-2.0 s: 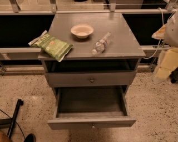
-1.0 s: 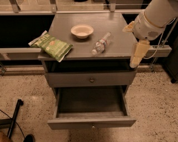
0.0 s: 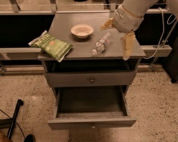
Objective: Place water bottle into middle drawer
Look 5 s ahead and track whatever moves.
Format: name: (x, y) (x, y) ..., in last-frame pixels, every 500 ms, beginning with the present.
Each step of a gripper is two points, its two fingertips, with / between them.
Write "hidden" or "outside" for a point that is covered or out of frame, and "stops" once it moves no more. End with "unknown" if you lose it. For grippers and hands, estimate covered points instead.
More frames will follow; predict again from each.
clear plastic water bottle: (103, 43) (103, 43) (103, 43) (103, 43) (102, 43) (102, 44) (105, 43) (107, 43) (107, 43) (109, 40) (116, 31)
robot gripper with yellow fingers: (100, 28)/(125, 59) (91, 32)/(123, 52) (85, 37)/(120, 49) (85, 41)/(116, 48) (89, 40)/(113, 46) (93, 39)/(110, 44) (99, 40)/(111, 44) (102, 40)/(113, 44) (102, 40)/(112, 44) (105, 36)/(115, 42) (113, 26)/(121, 35)

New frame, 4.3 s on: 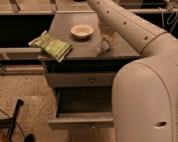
clear plastic water bottle: (107, 43) (114, 34) (126, 33) (142, 48) (147, 53) (142, 55) (130, 63) (121, 70) (119, 72) (116, 78) (113, 79)
robot gripper with yellow fingers: (102, 39)/(113, 44) (110, 29)/(119, 37) (123, 27)/(130, 38) (138, 42)/(147, 53) (143, 47)/(151, 58) (139, 50)/(147, 61) (129, 56)/(134, 69) (121, 63)/(123, 76) (120, 64)/(121, 79) (117, 72)/(117, 84) (114, 74)/(113, 84)

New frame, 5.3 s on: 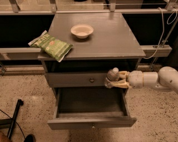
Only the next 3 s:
clear plastic water bottle: (112, 78) (112, 85) (112, 92) (112, 100) (112, 103) (112, 104) (112, 105)
robot gripper with yellow fingers: (112, 74)/(110, 83) (112, 82)/(111, 90) (113, 89)/(111, 97) (113, 96)/(111, 104) (112, 99)/(110, 106) (113, 98)/(111, 110) (117, 93)/(112, 117)

